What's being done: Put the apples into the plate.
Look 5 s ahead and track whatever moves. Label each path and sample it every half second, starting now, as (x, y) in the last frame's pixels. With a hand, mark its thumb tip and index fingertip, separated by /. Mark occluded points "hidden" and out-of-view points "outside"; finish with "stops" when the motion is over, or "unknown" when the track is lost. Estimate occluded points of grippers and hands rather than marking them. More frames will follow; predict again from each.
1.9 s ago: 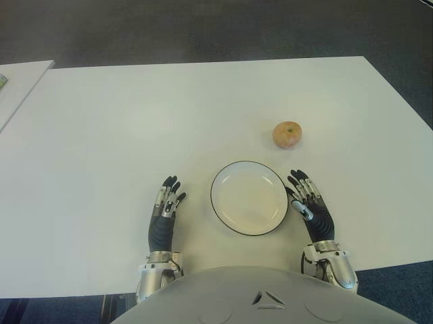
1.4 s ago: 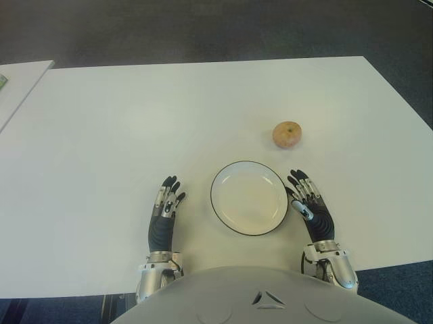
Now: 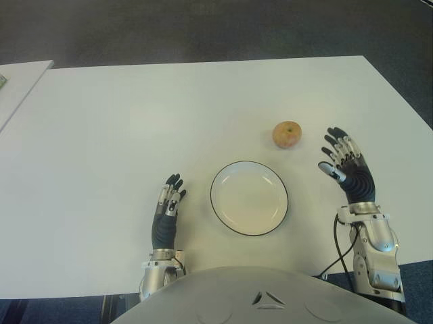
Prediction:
right robot hand: (319, 164)/(335, 128) (315, 152)/(341, 104) (300, 134)/(320, 87) (290, 128)/(305, 85) (282, 126)/(294, 88) (274, 126)/(285, 91) (269, 129)/(279, 95) (265, 133)/(275, 101) (262, 138)/(272, 108) stops

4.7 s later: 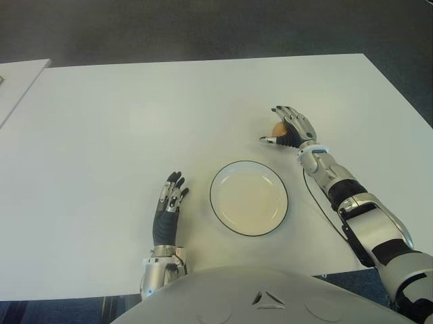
yellow-red apple: (286, 134) (288, 134) (288, 134) (288, 134) (288, 133) (289, 133) (290, 132) (290, 132) (290, 132) (293, 126) (301, 91)
left robot hand: (177, 188)/(175, 173) (175, 191)/(173, 175) (176, 192)/(174, 176) (177, 193)/(174, 177) (176, 193)/(174, 177) (174, 193)/(172, 176) (174, 196)/(171, 177) stops
right robot hand: (259, 139)/(272, 109) (262, 139)/(275, 109) (263, 140)/(276, 110) (263, 142)/(276, 110) (265, 143)/(276, 111) (267, 144)/(277, 117) (268, 145)/(278, 122) (268, 145)/(278, 122) (268, 145)/(279, 122) (271, 140)/(281, 117) (277, 109)/(289, 82)

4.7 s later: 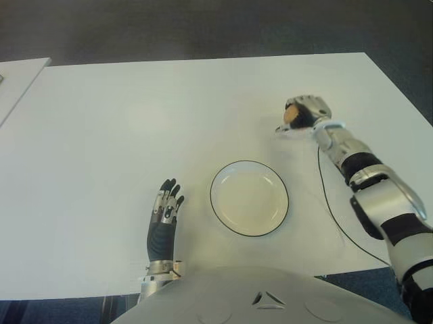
yellow-red apple: (298, 116) (304, 74) (303, 85) (299, 87) (288, 94) (277, 110) (268, 128) (261, 142) (255, 158) (252, 170) (249, 180)
right robot hand: (275, 131)/(286, 107) (279, 94)/(291, 65) (279, 102)/(290, 76) (275, 104)/(285, 77) (265, 114)/(272, 84) (255, 133)/(260, 100) (249, 154)/(250, 117) (245, 172)/(241, 131) (242, 193)/(233, 148) (241, 204)/(230, 161) (239, 212)/(229, 171)

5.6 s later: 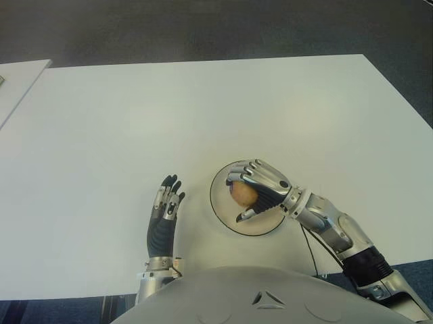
yellow-red apple: (246, 192) (244, 196) (243, 198) (242, 200) (243, 205) (242, 205) (244, 206) (245, 207) stops
right robot hand: (237, 221)/(227, 184) (235, 226)/(225, 190) (235, 228)/(224, 192) (234, 231)/(223, 193) (231, 238)/(223, 197) (232, 237)/(217, 192) (231, 233)/(209, 182) (232, 224)/(212, 174) (253, 170)/(242, 131) (321, 136)/(299, 120) (339, 150)/(315, 137)

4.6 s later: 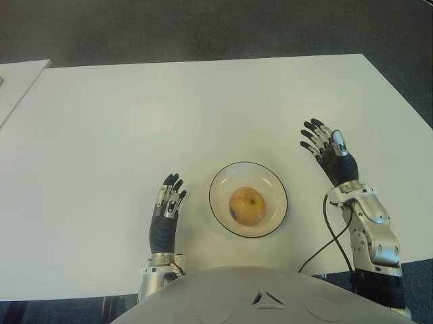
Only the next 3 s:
left robot hand: (175, 193)/(171, 175) (170, 194)/(166, 177) (166, 195)/(162, 178) (170, 199)/(167, 181) (163, 192)/(160, 174) (163, 189)/(159, 170) (170, 189)/(166, 169)
right robot hand: (336, 131)/(312, 119) (339, 154)/(316, 141) (341, 177)/(318, 161) (324, 186)/(306, 167) (317, 192)/(300, 167) (310, 190)/(298, 165) (303, 190)/(296, 163)

